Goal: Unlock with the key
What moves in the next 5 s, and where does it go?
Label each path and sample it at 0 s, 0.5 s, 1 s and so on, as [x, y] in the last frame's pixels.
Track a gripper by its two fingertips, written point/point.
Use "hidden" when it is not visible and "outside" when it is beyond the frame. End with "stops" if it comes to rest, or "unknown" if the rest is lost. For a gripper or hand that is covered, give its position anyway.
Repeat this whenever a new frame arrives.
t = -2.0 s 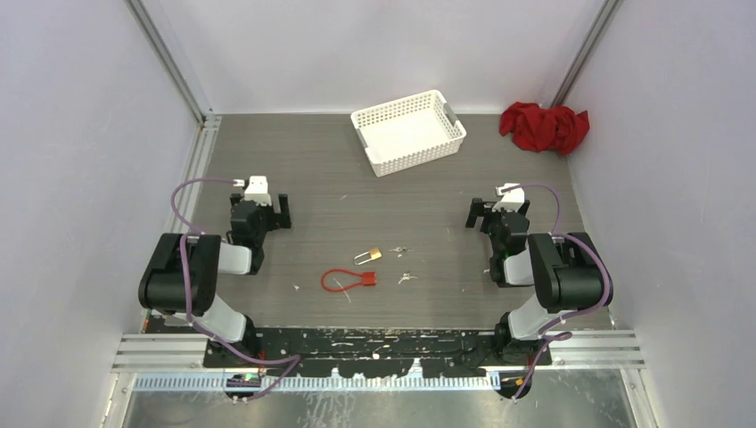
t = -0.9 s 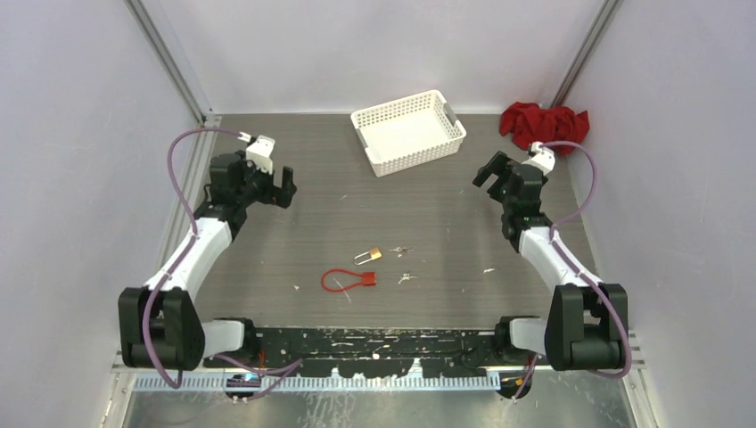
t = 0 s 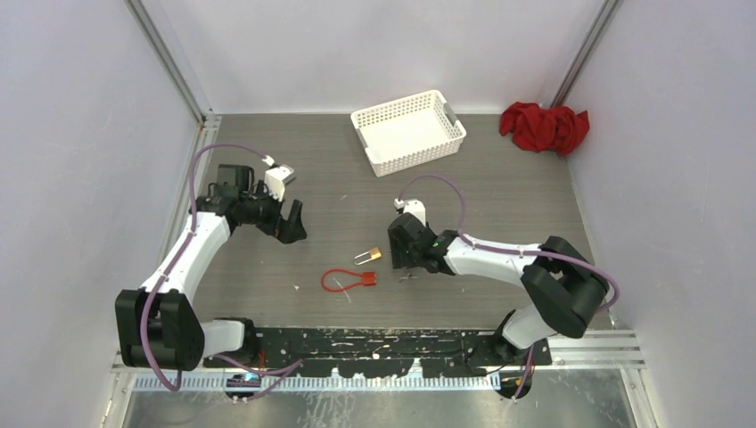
small silver keys: [406, 278] [406, 278] hidden hidden hidden hidden hidden [338, 261] [328, 253] [327, 239] [327, 239]
robot's left gripper: [283, 220]/[306, 234] [283, 223]/[305, 238] [284, 224]/[305, 239] [285, 226]/[305, 240] [285, 228]/[304, 242] [287, 229]/[306, 243] [313, 234]/[325, 253] [328, 251]/[326, 271] [330, 249]/[328, 267] [324, 246]/[324, 251] [320, 238]/[323, 259]
robot's right gripper: [398, 257]/[417, 254] [405, 262]/[422, 259] [405, 274]/[415, 272] [406, 272]/[410, 272] [406, 268]/[406, 268] [398, 260]/[399, 260] [367, 261]/[368, 261] [337, 252]/[337, 252] [329, 251]/[329, 251] [330, 235]/[331, 235] [332, 235]/[332, 235]

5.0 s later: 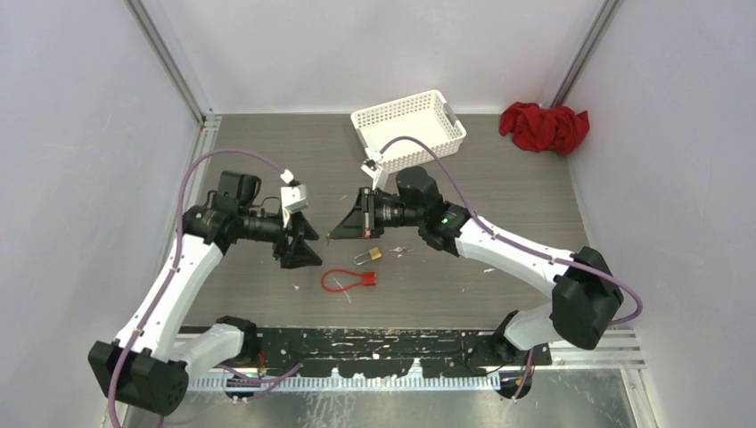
small silver keys: [327, 239] [320, 229] [322, 233] [322, 235] [325, 240] [327, 246] [326, 250] [323, 251] [323, 250] [325, 253] [327, 256]
robot's left gripper: [319, 239]/[323, 260] [326, 233]/[329, 252] [326, 238]/[326, 240] [324, 240]/[325, 241] [323, 245]/[323, 246] [331, 252]/[331, 253] [329, 257]/[329, 258] [327, 256]/[327, 265] [326, 259]/[325, 265] stops
robot's right gripper: [332, 235]/[332, 235] [324, 226]/[324, 226] [324, 229]/[324, 229] [326, 231]/[326, 231] [326, 232]/[344, 226] [326, 239]/[334, 228] [324, 246]/[327, 242] [323, 242]/[323, 242] [328, 244]/[328, 244] [330, 248]/[330, 247] [332, 252]/[332, 252]

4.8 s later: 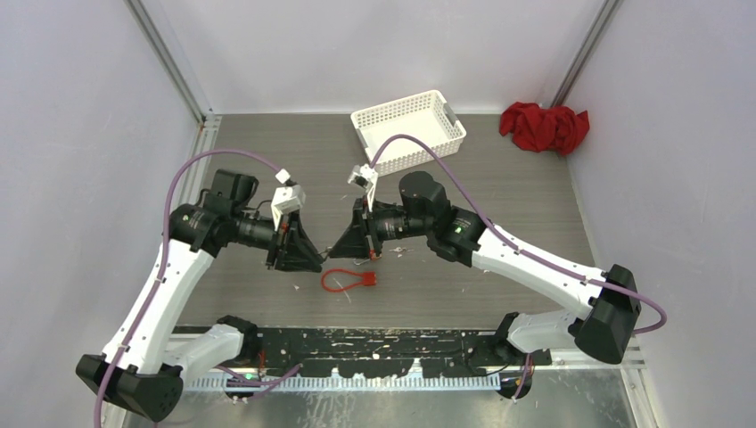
small silver keys: [326, 254] [328, 257] [332, 260] [331, 261] [331, 261] [328, 263] [328, 263] [326, 264] [329, 261] [346, 258] [379, 256]
robot's left gripper: [323, 262]/[323, 268] [324, 261]/[324, 263] [323, 262]/[322, 274] [326, 256]/[326, 271] [328, 260]/[328, 261] [323, 265]/[323, 266] [323, 263]/[323, 264] [324, 261]/[324, 262] [325, 259]/[325, 261] [319, 233]/[328, 254] [349, 239]/[358, 263]
robot's right gripper: [331, 251]/[332, 251] [333, 253]/[333, 253] [338, 259]/[338, 259] [338, 261]/[338, 261] [336, 261]/[336, 260] [330, 259]/[340, 240] [322, 254]/[325, 247] [327, 259]/[329, 254] [331, 256]/[331, 256] [364, 247]/[364, 247] [398, 246]/[398, 246]

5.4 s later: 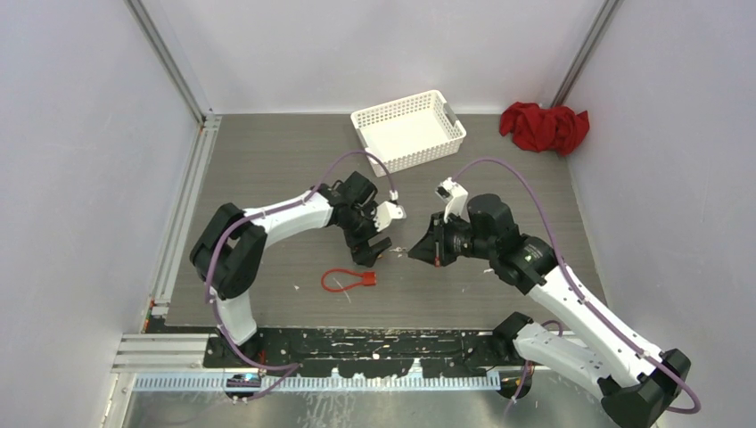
brass padlock: [369, 255] [369, 255] [366, 255] hidden [315, 249] [320, 248] [321, 252] [320, 257] [332, 266] [343, 275] [346, 275]
small silver keys: [404, 254] [409, 254] [409, 254] [403, 246] [399, 244] [394, 246] [395, 239] [398, 230] hidden hidden [367, 268]
robot's left gripper: [364, 239]/[373, 264] [372, 242]/[378, 262] [375, 248]/[377, 256] [331, 220]/[333, 228] [325, 234]/[323, 246] [331, 242]/[329, 253] [342, 227]/[339, 238] [332, 257]/[330, 263] [346, 260]/[343, 266] [352, 272]/[347, 279] [357, 271]/[351, 278]
robot's right gripper: [410, 252]/[411, 252] [415, 252]/[416, 252] [415, 251]/[416, 251] [411, 244]/[412, 244] [404, 242]/[404, 242] [398, 242]/[398, 242] [393, 227]/[394, 227] [405, 228]/[405, 228] [379, 260]/[379, 260] [375, 251]/[375, 251] [373, 262]/[373, 262]

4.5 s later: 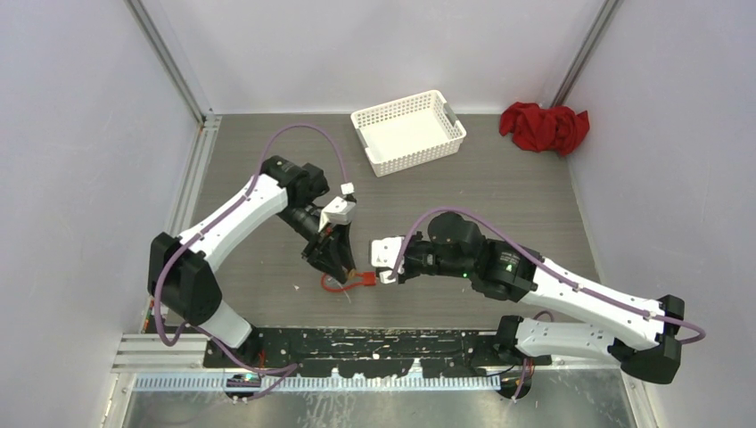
robot's right gripper: [374, 251]/[374, 250] [372, 264]/[372, 263] [368, 271]/[368, 271] [367, 270]/[367, 269] [367, 267]/[367, 267] [366, 267]/[366, 267] [365, 267]/[365, 266] [364, 266]/[364, 266] [363, 267]/[363, 267] stops

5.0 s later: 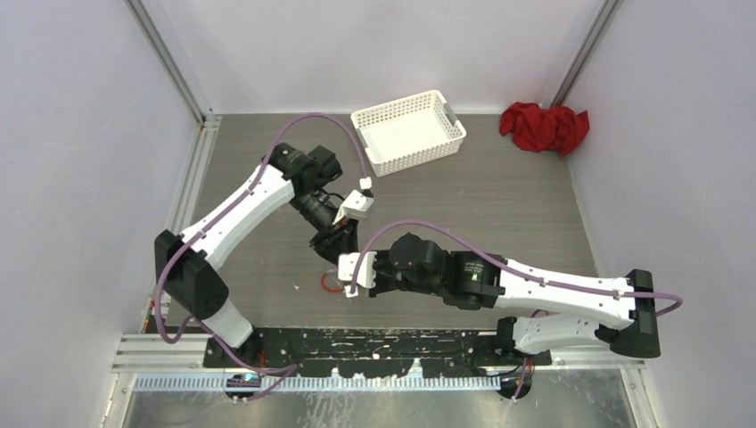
brass padlock: [344, 262] [343, 248] [342, 234] [345, 243] [344, 232] [344, 225] stops
red cable lock: [348, 280] [348, 280] [348, 280] [348, 280] [348, 280] [348, 280] [348, 280] [348, 280] [348, 282] [335, 265] hidden
robot's left gripper: [357, 262]/[352, 270] [356, 244]/[353, 253] [353, 223]/[352, 232] [355, 238]/[354, 245] [355, 223]/[354, 231] [346, 196]/[344, 222] [295, 160]/[310, 194] [292, 193]/[306, 227] [298, 221]/[308, 255] [316, 241]/[320, 279] [330, 220]/[334, 260]
robot's right gripper: [358, 264]/[358, 263] [358, 257]/[365, 242] [381, 225]/[409, 202] [399, 221]/[432, 206] [398, 227]/[431, 212] [400, 235]/[434, 226] [364, 281]/[393, 268] [359, 279]/[383, 270] [363, 278]/[376, 273] [354, 261]/[367, 258] [340, 235]/[353, 233]

